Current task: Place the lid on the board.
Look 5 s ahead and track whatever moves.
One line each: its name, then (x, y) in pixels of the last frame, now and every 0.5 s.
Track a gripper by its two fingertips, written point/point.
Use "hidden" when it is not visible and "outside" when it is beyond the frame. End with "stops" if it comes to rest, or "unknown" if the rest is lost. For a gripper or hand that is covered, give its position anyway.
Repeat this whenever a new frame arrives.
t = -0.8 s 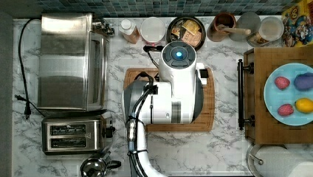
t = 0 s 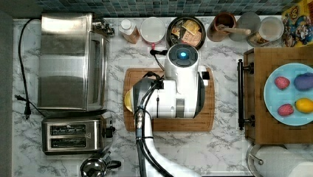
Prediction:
gripper: (180, 98)/(173, 92) (199, 107)/(193, 99) (209, 108)/(205, 101) (203, 104)/(200, 100) (203, 106)/(194, 93) (204, 111)/(192, 94) (205, 113)/(193, 96) (203, 114)/(191, 98) (199, 114)/(187, 98) stops

